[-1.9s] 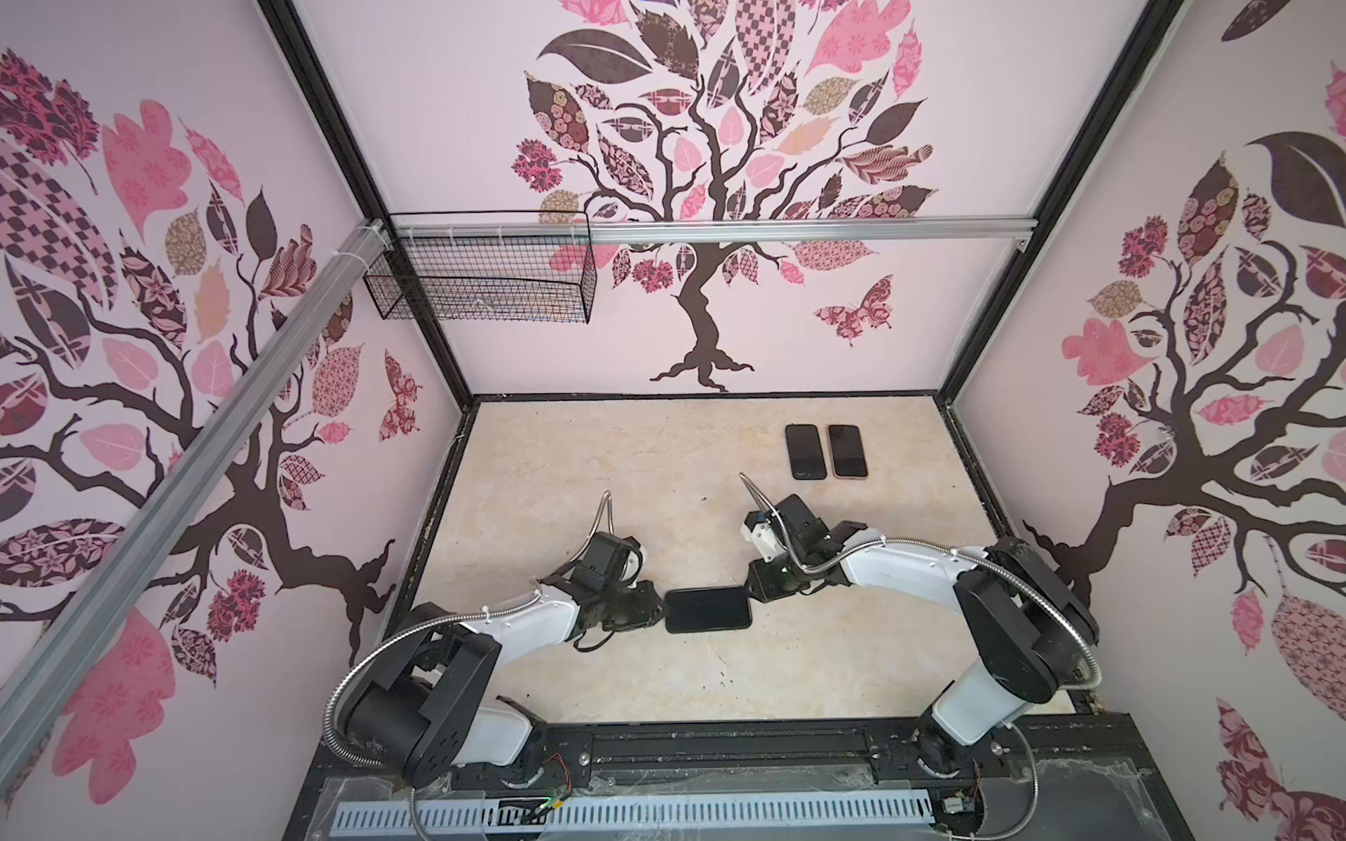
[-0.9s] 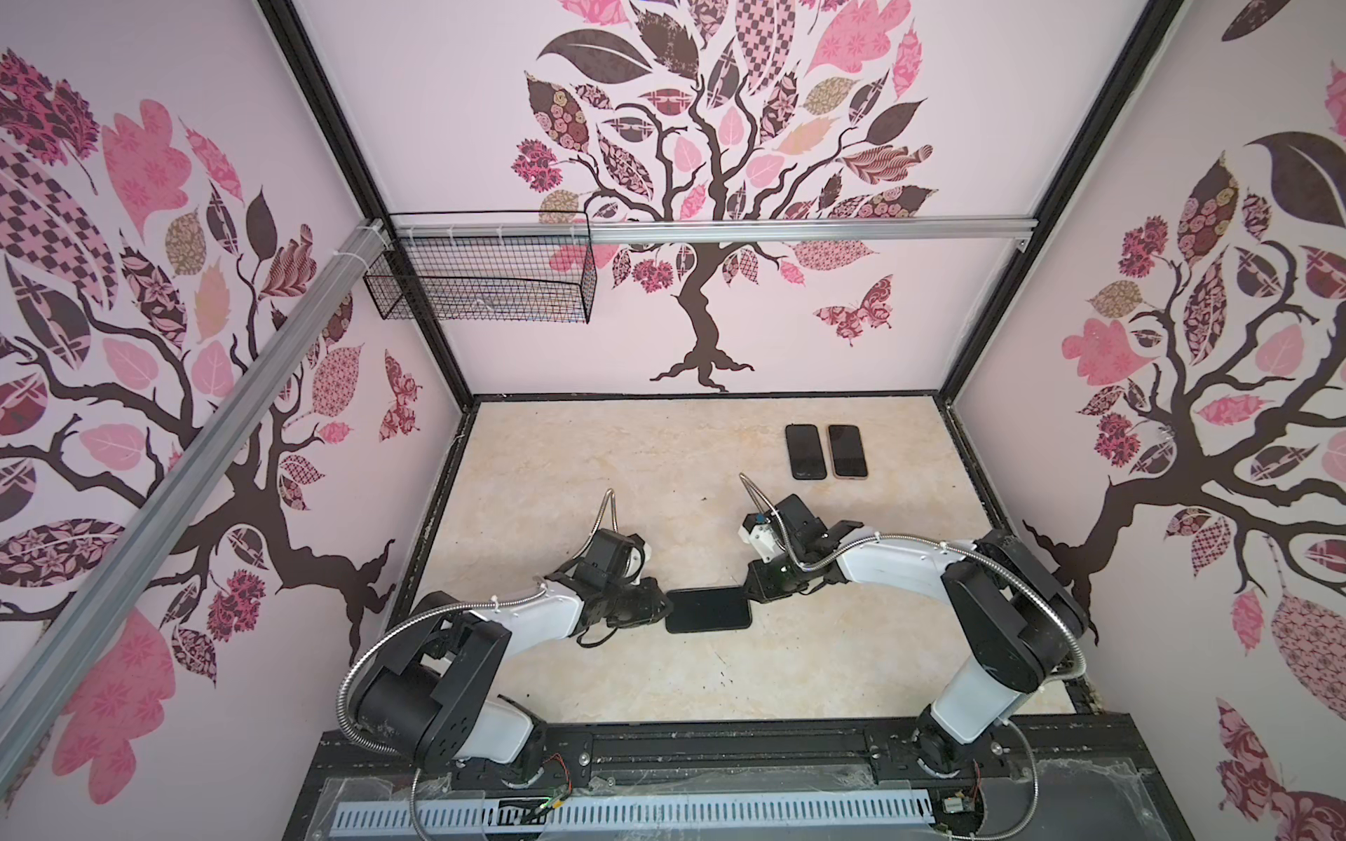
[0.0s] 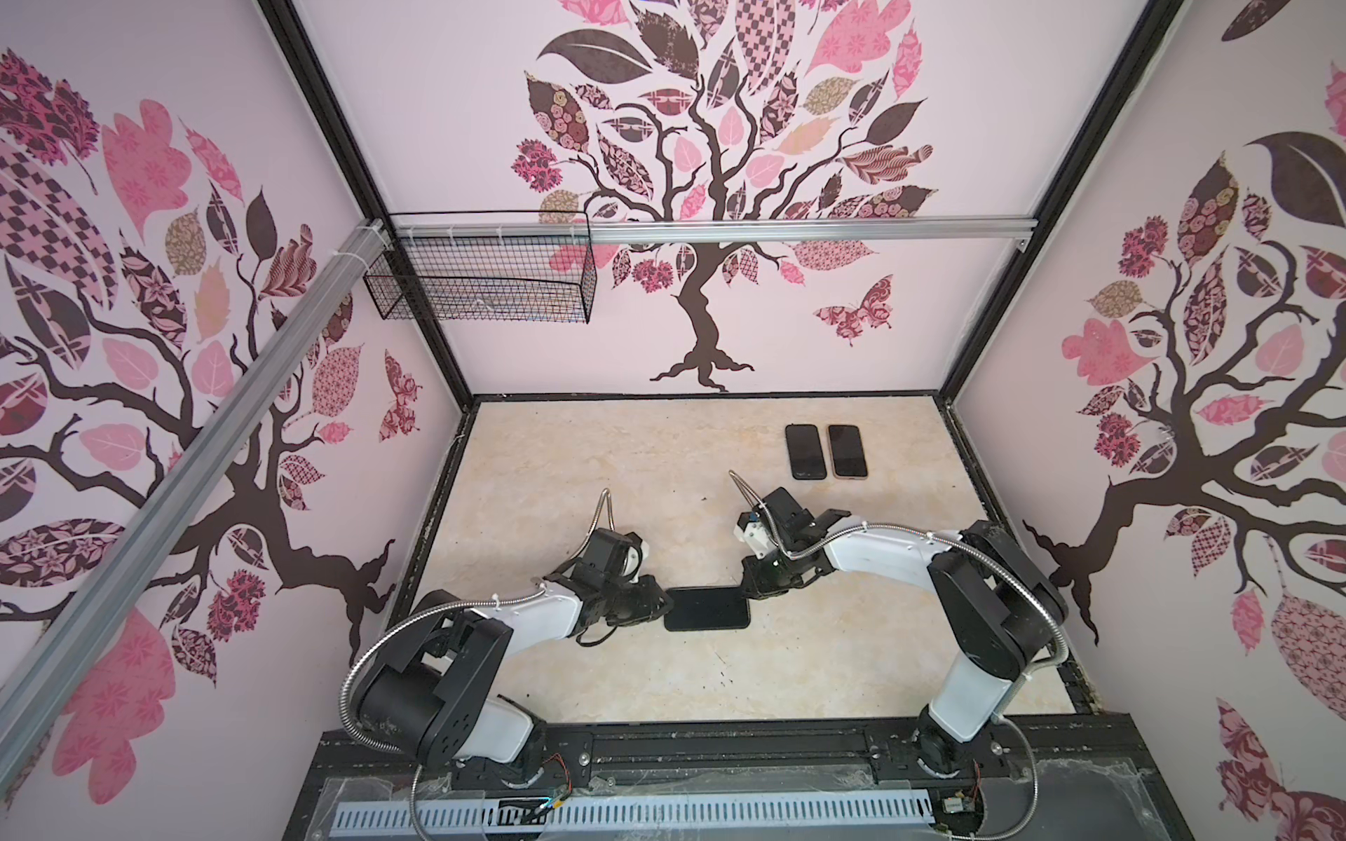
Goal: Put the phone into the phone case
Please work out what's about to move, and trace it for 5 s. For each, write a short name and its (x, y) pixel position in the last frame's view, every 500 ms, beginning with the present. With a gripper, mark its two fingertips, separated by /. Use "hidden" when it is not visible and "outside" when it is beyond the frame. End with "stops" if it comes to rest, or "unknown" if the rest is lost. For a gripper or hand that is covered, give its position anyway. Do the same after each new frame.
right gripper: (749, 595)/(742, 587) (744, 593)/(738, 584) (742, 593)/(736, 584) (741, 593)/(734, 584) (737, 595)/(728, 586) (705, 591)/(697, 583) (734, 593)/(726, 584) (753, 605)/(747, 597) stops

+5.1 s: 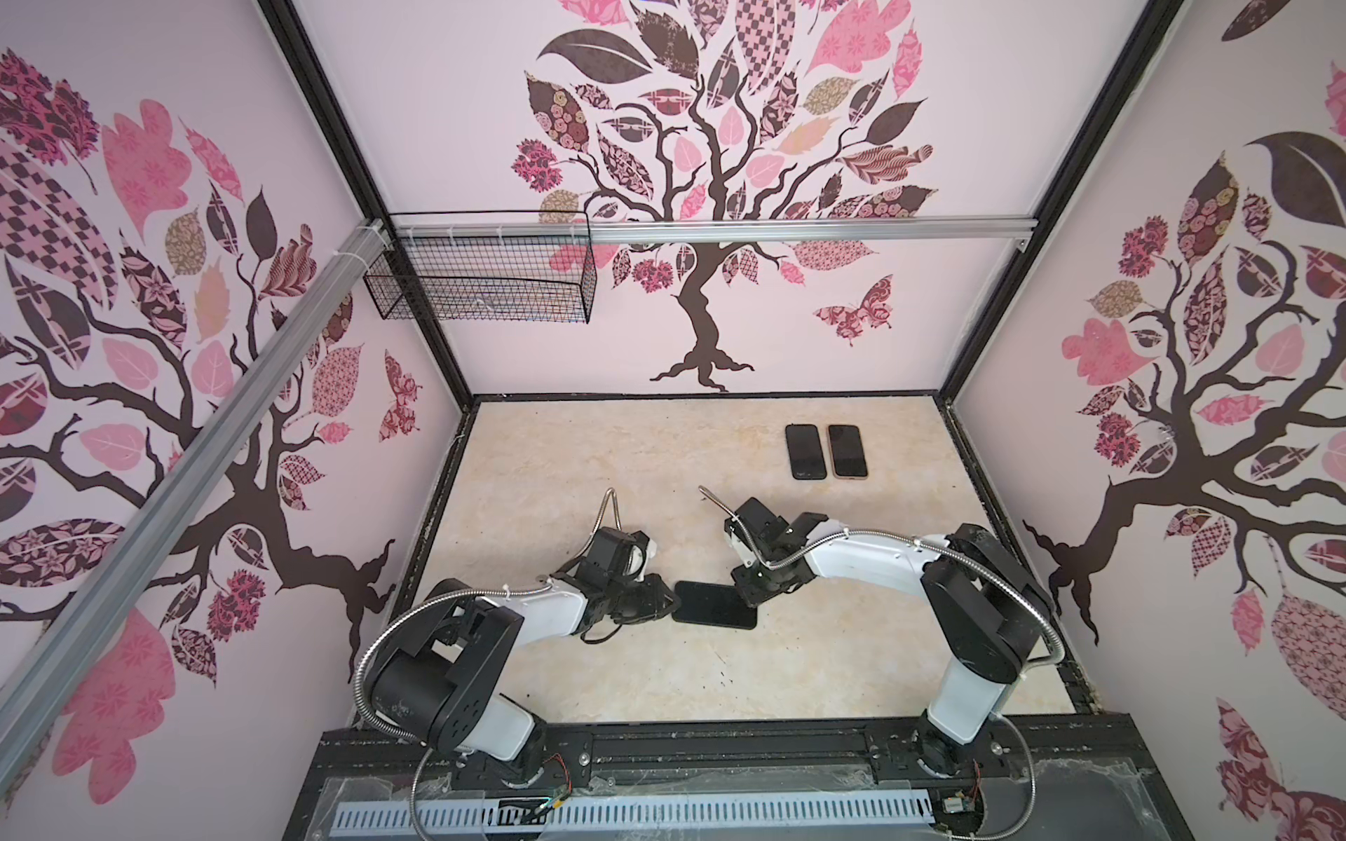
black phone in case: (715, 606) (715, 606) (715, 606) (715, 606) (715, 605) (715, 604) (715, 599) (727, 565) (751, 492) (759, 458) (761, 452)
left gripper: (679, 606)/(677, 597) (671, 608)/(667, 591) (639, 599)/(632, 570) (605, 604)/(591, 570) stops
right gripper: (749, 606)/(742, 597) (749, 610)/(738, 597) (725, 613)/(720, 583) (723, 627)/(726, 587) (723, 629)/(728, 587) (720, 627)/(729, 587) (716, 622)/(732, 584) (722, 586)/(746, 559) (738, 502)/(772, 488) (744, 463)/(778, 456) (747, 456)/(780, 452)

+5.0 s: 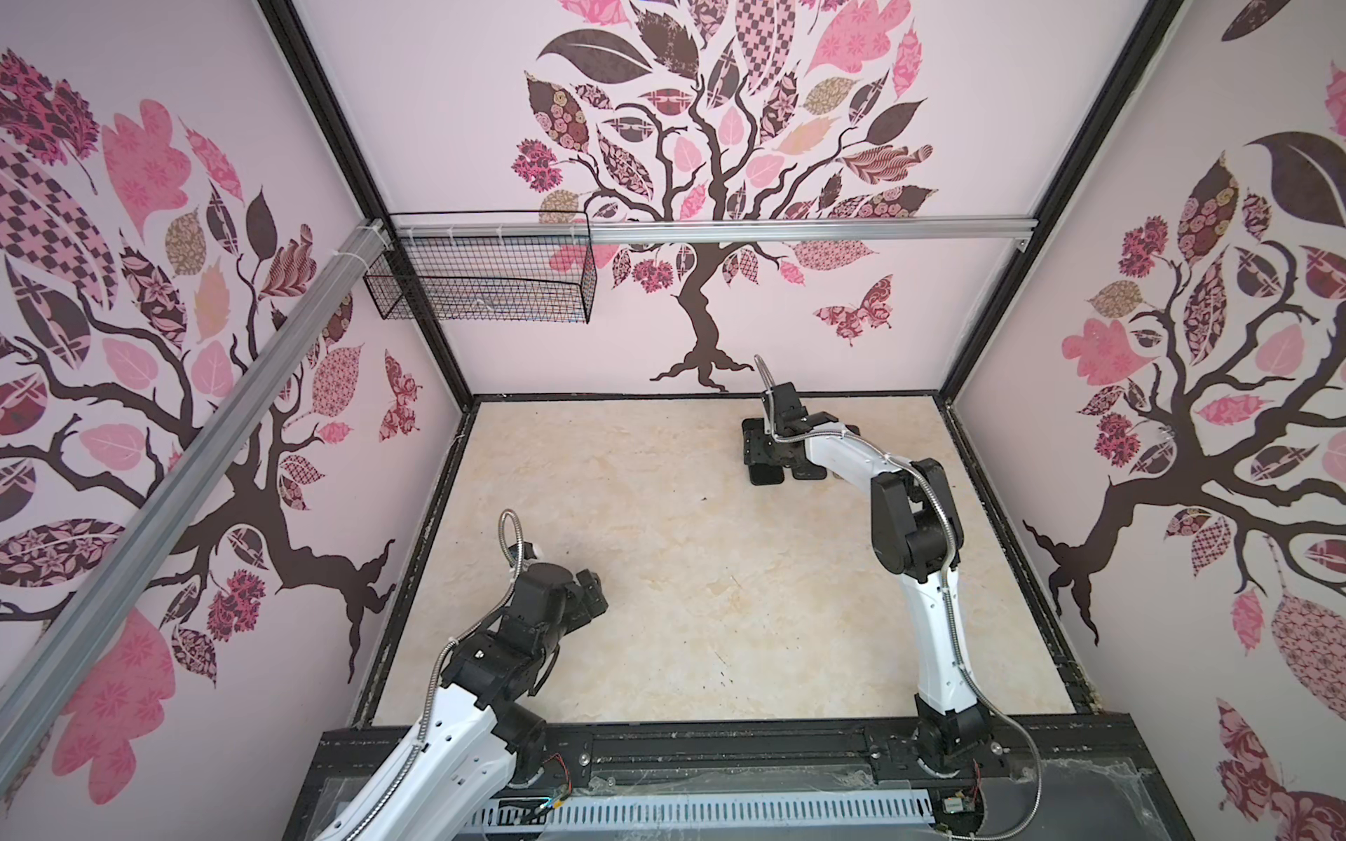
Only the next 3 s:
left gripper: (604, 610)/(587, 576) (606, 610)/(589, 576) (608, 606)/(592, 572) (605, 584)/(582, 559) (578, 542)/(518, 538) (566, 526)/(494, 529) (564, 526)/(496, 528)
right gripper: (747, 456)/(780, 452) (749, 460)/(783, 456) (748, 460)/(784, 456) (754, 464)/(797, 460) (813, 493)/(857, 489) (844, 514)/(890, 512) (856, 529)/(906, 532)

